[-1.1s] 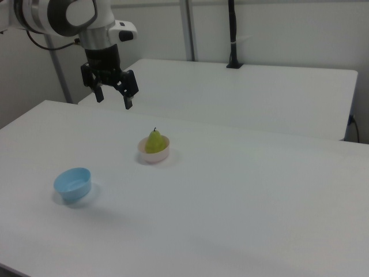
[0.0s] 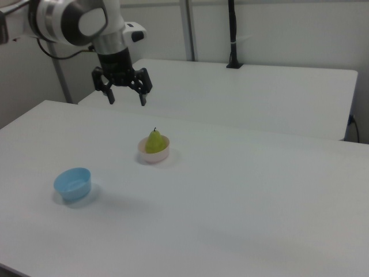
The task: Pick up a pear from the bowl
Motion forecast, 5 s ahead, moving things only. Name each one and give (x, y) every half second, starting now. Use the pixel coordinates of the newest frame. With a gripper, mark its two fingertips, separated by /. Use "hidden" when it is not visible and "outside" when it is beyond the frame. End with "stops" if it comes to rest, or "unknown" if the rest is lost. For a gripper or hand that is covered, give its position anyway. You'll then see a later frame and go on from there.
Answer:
green pear: (155, 144) (155, 144) (155, 144) (155, 144) (155, 144) (154, 144) (154, 130) (154, 111) (164, 104) (191, 117) (216, 132)
gripper: (144, 104)/(115, 103) (155, 114)/(130, 113) (158, 133)/(135, 132) (164, 139)/(142, 139) (163, 142)/(145, 142) (161, 143)/(148, 142) (162, 135)/(150, 135) (163, 112)/(149, 112) (164, 95)/(150, 94) (192, 102)/(175, 103) (228, 130)/(211, 130)

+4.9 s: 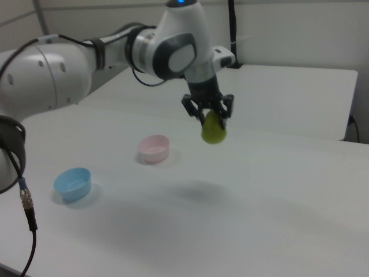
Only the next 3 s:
green pear: (213, 128) (230, 153) (236, 165) (239, 173) stops
gripper: (223, 126)/(206, 126) (243, 154)/(226, 152) (248, 172)/(232, 170) (250, 174)/(231, 172) (255, 170)/(228, 167) (240, 131)/(211, 130) (154, 92)/(124, 91)

